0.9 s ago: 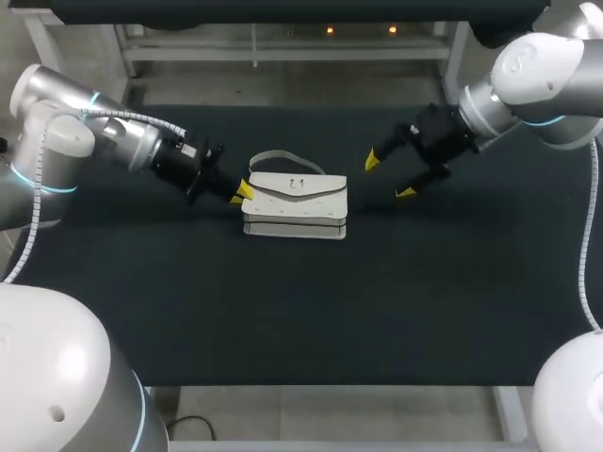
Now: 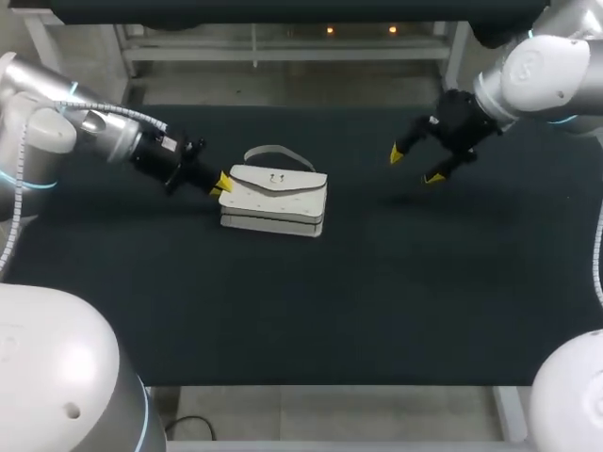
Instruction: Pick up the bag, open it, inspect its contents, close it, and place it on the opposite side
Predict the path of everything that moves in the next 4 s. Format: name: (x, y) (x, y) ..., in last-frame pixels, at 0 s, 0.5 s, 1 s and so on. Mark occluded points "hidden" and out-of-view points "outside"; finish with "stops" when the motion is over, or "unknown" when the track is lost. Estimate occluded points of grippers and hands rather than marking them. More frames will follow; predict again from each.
white handbag: (273, 196) (234, 183) (216, 181) (200, 173) (161, 157) (138, 150) (118, 144) stops
robot's left gripper: (225, 187) (185, 173) (168, 169) (158, 160) (112, 151) (85, 146) (67, 141) (65, 137) (62, 138)
robot's right gripper: (414, 169) (452, 156) (462, 153) (475, 149) (517, 140) (527, 138) (534, 134) stops

